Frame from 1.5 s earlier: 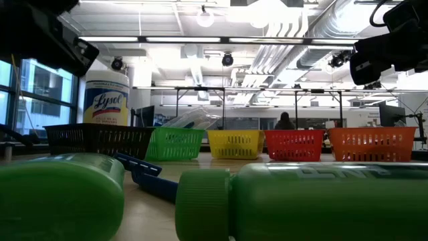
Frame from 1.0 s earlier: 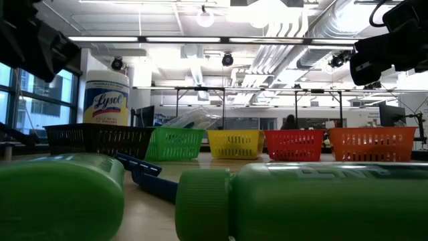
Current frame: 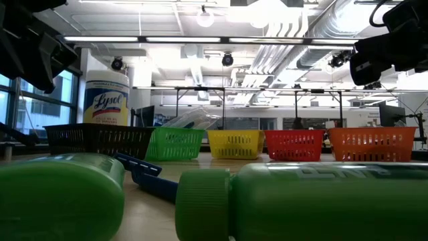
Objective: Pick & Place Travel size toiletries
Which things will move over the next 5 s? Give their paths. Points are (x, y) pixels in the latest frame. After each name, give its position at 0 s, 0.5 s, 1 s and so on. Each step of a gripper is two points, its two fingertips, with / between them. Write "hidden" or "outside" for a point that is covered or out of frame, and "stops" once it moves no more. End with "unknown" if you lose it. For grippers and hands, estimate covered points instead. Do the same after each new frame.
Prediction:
robot's left gripper: (51, 87)/(24, 76) (49, 91)/(23, 80) (21, 138)/outside (12, 160)/outside (31, 153)/(3, 158) (26, 175)/outside (30, 174)/outside (21, 171)/outside (7, 148)/outside (48, 103)/(3, 103) (134, 37)/(110, 27)
robot's right gripper: (356, 49)/(356, 49) (356, 49)/(356, 49) (359, 47)/(358, 48) (359, 47)/(358, 48) (358, 47)/(358, 47) (358, 47)/(358, 48) (358, 47)/(358, 47) (358, 47)/(358, 48) (359, 50)/(358, 50) (356, 56)/(355, 56) (357, 59)/(356, 59)

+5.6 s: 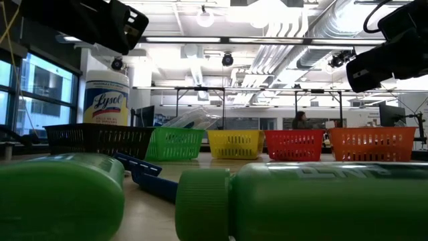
robot's left gripper: (126, 48)/(102, 39) (125, 51)/(100, 42) (120, 57)/(96, 49) (120, 57)/(96, 49) (120, 58)/(96, 49) (124, 58)/(100, 50) (134, 32)/(115, 24) (126, 46)/(110, 41) (119, 67)/(105, 62) (131, 71)/(120, 65) (148, 100)/(127, 88)
robot's right gripper: (357, 60)/(357, 60) (359, 43)/(358, 44) (361, 43)/(360, 43) (361, 43)/(360, 43) (361, 43)/(360, 43) (361, 48)/(361, 49) (362, 51)/(361, 51) (345, 55)/(344, 55) (337, 60)/(337, 60) (339, 65)/(339, 65) (338, 72)/(338, 72)

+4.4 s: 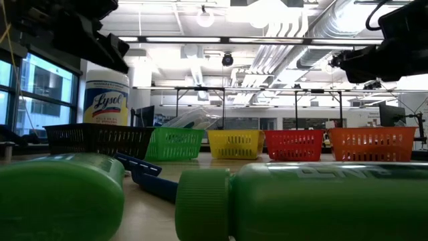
blue razor: (152, 179) (152, 179) (152, 179) (152, 179) (154, 180) hidden hidden (124, 50) (97, 48) (79, 102) (74, 118)
green shampoo bottle: (60, 198) (60, 198) (60, 198) (69, 196) (77, 190) (80, 187) stops
robot's left gripper: (124, 69)/(112, 64) (145, 103)/(129, 95) (213, 87)/(163, 54) (212, 170)/(159, 167) (201, 191)/(156, 203) (186, 200)/(166, 206) (172, 206)/(169, 207) (164, 60)/(161, 59) (107, 58)/(105, 58) (94, 120)/(93, 120) (92, 131)/(90, 131)
robot's right gripper: (340, 66)/(340, 66) (338, 70)/(338, 70) (338, 77)/(337, 77) (339, 84)/(339, 84) stops

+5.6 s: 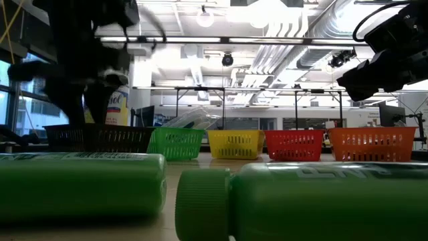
robot's left gripper: (100, 128)/(84, 132) (125, 30)/(122, 27) (113, 60)/(113, 60) (113, 64)/(113, 64) (113, 65)/(113, 65) (112, 67)/(112, 67) (112, 69)/(112, 69) (111, 68)/(111, 68) (113, 60)/(113, 60) (110, 63)/(110, 63) (109, 67)/(109, 67)

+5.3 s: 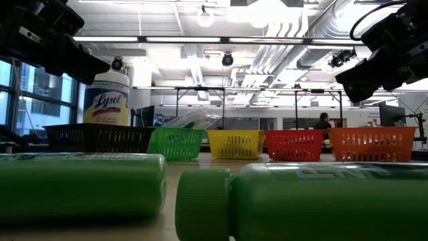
black plastic basket: (99, 143) (99, 143) (99, 143) (99, 143) (99, 143) (99, 143) (105, 142) (111, 142) (115, 143) stops
robot's left gripper: (109, 66)/(109, 66) (105, 77)/(105, 77) (103, 82)/(103, 82) (77, 79)/(77, 79) (13, 132)/(13, 132) (37, 174)/(37, 174) (117, 184)/(117, 184) (184, 174)/(184, 174) (157, 68)/(157, 68) outside (86, 1)/(86, 1)
robot's right gripper: (336, 80)/(336, 81) (324, 70)/(324, 71) (312, 71)/(312, 71) (310, 77)/(310, 77) (310, 76)/(309, 76) (310, 76)/(310, 76) (312, 76)/(312, 76) (273, 99)/(272, 99) (243, 99)/(239, 101) (227, 142)/(217, 141) (217, 170)/(208, 167)

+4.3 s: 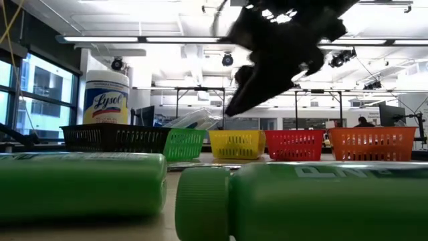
robot's left gripper: outside outside (86, 2)/(86, 2) (84, 6)/(84, 6) (83, 9)/(83, 9) (82, 14)/(82, 14) (81, 17)/(81, 17) (82, 14)/(82, 14) (78, 18)/(78, 18) (76, 21)/(76, 21) (76, 22)/(76, 22)
robot's right gripper: (236, 110)/(228, 113) (212, 165)/(205, 159) (219, 166)/(209, 164) (232, 167)/(221, 166) (244, 195)/(234, 188) (236, 195)/(233, 192) (230, 179)/(230, 179) (235, 135)/(235, 135) (239, 140)/(238, 140) (245, 167)/(238, 162) (247, 178)/(245, 176)

